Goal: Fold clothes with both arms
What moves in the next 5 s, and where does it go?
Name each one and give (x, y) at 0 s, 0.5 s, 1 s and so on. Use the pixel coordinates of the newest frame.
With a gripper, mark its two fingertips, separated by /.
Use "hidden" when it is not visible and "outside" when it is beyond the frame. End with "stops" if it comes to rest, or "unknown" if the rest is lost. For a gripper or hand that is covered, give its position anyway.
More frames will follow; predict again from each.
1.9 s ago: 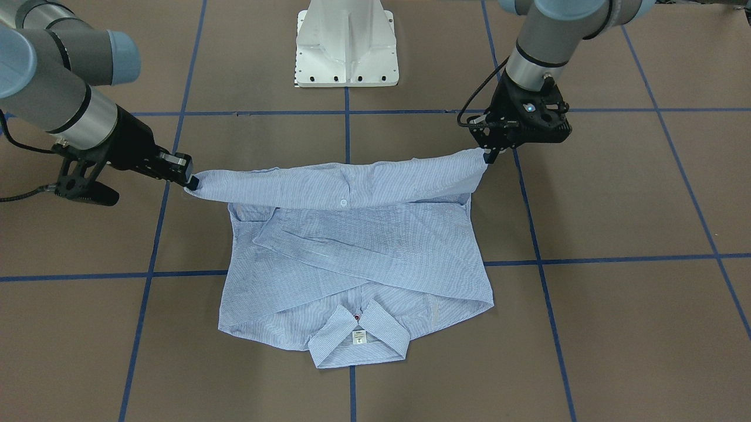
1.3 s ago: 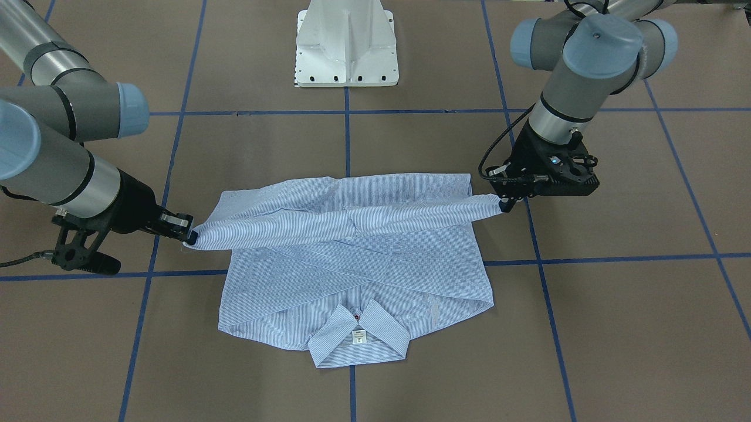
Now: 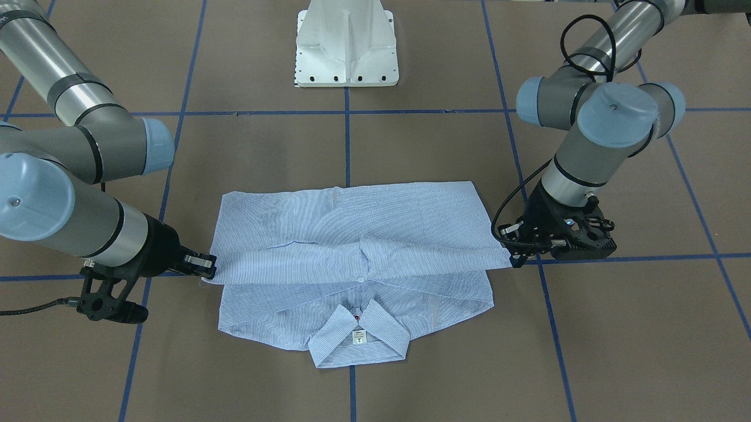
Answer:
robot's left gripper: (514, 264)/(514, 264) (516, 276)/(516, 276) (515, 280)/(515, 280) (513, 280)/(513, 280) (516, 281)/(510, 281) (537, 276)/(495, 276) (535, 270)/(491, 269) stops
robot's right gripper: (213, 273)/(212, 273) (210, 278)/(209, 278) (209, 280)/(208, 280) (212, 280)/(211, 280) (215, 282)/(207, 281) (226, 283)/(183, 276) (237, 231)/(194, 230) (250, 200)/(210, 202) (252, 205)/(214, 206) (243, 210)/(219, 210) (243, 210)/(224, 210)

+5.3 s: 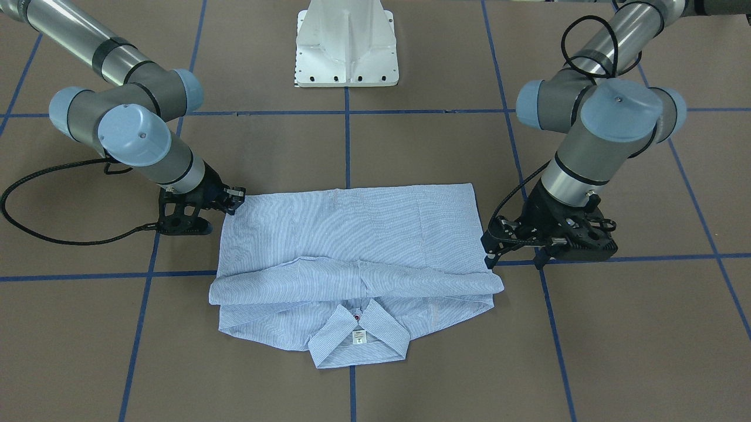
light blue striped shirt: (356, 266) (356, 266) (356, 266) (356, 266) (356, 266) (356, 265) (324, 239) (302, 209) (280, 178) (261, 150) (261, 151)
robot's right gripper: (233, 211)/(232, 211) (235, 212)/(227, 213) (242, 213)/(218, 213) (236, 214)/(223, 214) (231, 213)/(231, 213) (235, 194)/(235, 194) (215, 154)/(215, 154) (200, 106)/(199, 106) (195, 66)/(195, 66) (205, 40)/(205, 40) (210, 49)/(190, 47)

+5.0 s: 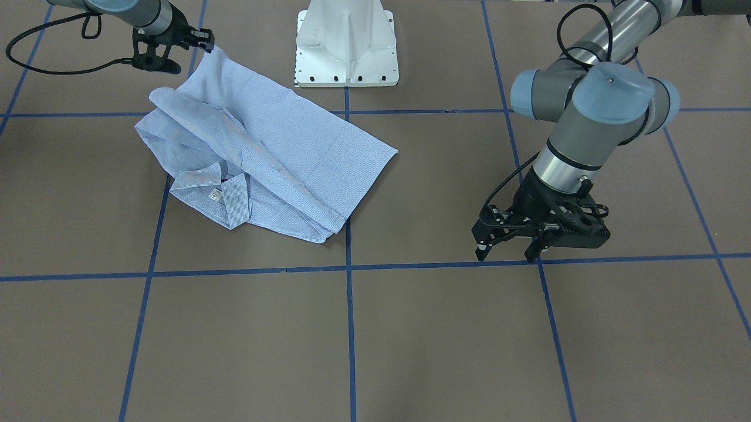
robot's left gripper: (525, 259)/(479, 257) (459, 211)/(418, 206) (402, 159)/(367, 158) (395, 147)/(361, 149) (398, 146)/(365, 150) (400, 147)/(368, 152) (402, 151)/(371, 156) (398, 152)/(371, 157) (393, 153)/(374, 157) (384, 155)/(381, 156) (384, 156)/(384, 156)
robot's right gripper: (210, 50)/(190, 47) (206, 87)/(170, 81) (189, 105)/(153, 101) (189, 110)/(152, 106) (188, 111)/(152, 108) (192, 114)/(156, 111) (192, 115)/(156, 112) (191, 116)/(155, 112) (190, 117)/(154, 113) stops

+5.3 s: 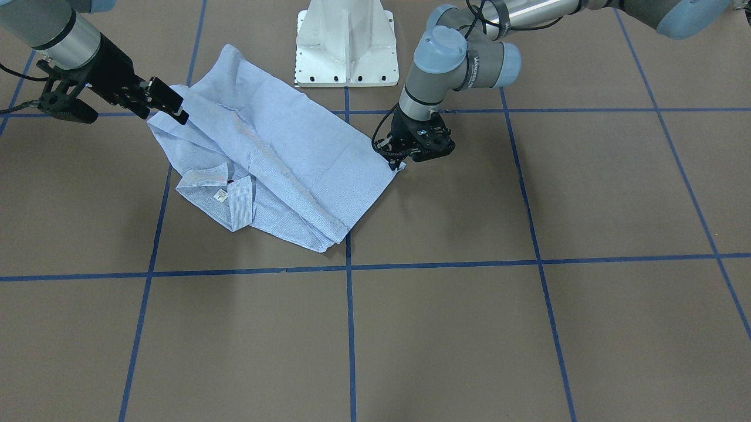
light blue striped shirt: (269, 155) (288, 179) (308, 203) (321, 227) (326, 240) stops
robot's left gripper: (393, 168)/(392, 168) (402, 211)/(402, 211) (409, 263)/(409, 263) (414, 309)/(414, 310) (404, 336)/(403, 336) (403, 340)/(398, 341) (435, 331)/(395, 336) (503, 301)/(459, 300) (529, 259)/(485, 251) (537, 249)/(494, 241) (533, 247)/(491, 240)
robot's right gripper: (186, 121)/(150, 116) (183, 123)/(147, 118) (181, 125)/(145, 120) (183, 127)/(146, 122) (181, 126)/(145, 121) (186, 124)/(149, 121) (222, 137)/(183, 138) (254, 164)/(213, 164) (300, 181)/(255, 180) (343, 201)/(300, 197) (349, 205)/(310, 200)

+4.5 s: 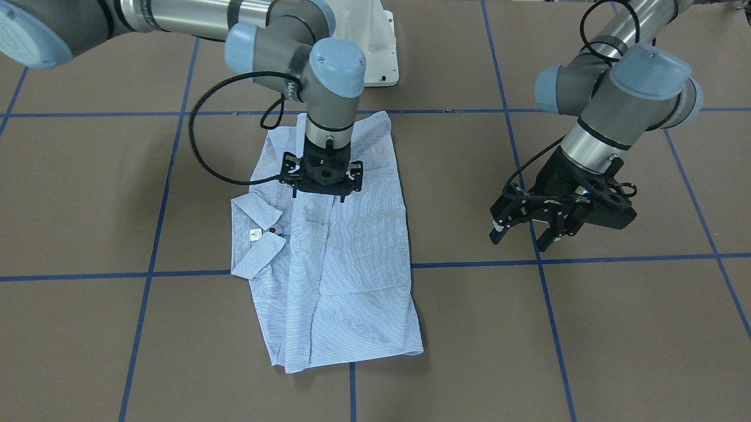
robot's left gripper: (536, 249)/(494, 241) (534, 247)/(491, 240) (526, 246)/(484, 238) (516, 243)/(475, 236) (513, 244)/(472, 238) (499, 239)/(459, 233) (481, 233)/(440, 226) stops
robot's right gripper: (339, 200)/(295, 195) (351, 206)/(311, 201) (339, 200)/(301, 195) (338, 195)/(301, 191) (324, 198)/(287, 194) (274, 207)/(234, 205) (213, 201)/(167, 201) (239, 184)/(193, 188) (275, 163)/(234, 171) (288, 169)/(249, 178) (287, 174)/(249, 183)

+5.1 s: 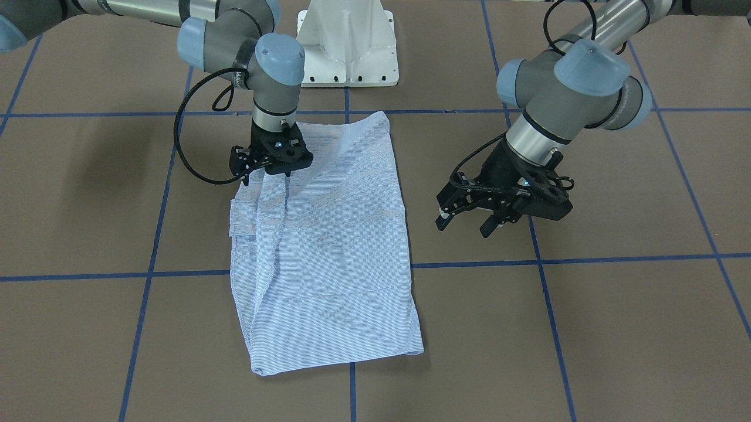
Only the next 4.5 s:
robot's left gripper: (480, 234)/(440, 227) (478, 232)/(438, 224) (477, 227)/(436, 218) (478, 227)/(437, 218) (478, 229)/(437, 220) (479, 229)/(438, 221) (480, 229)/(439, 221) (465, 217)/(425, 208) (426, 177)/(391, 172) (396, 147)/(366, 146)
robot's right gripper: (285, 175)/(247, 184) (266, 189)/(226, 196) (229, 204)/(185, 210) (231, 203)/(185, 210) (240, 222)/(195, 231) (232, 227)/(187, 236) (221, 232)/(175, 239) (226, 207)/(179, 216) (242, 165)/(197, 172) (254, 146)/(209, 153)

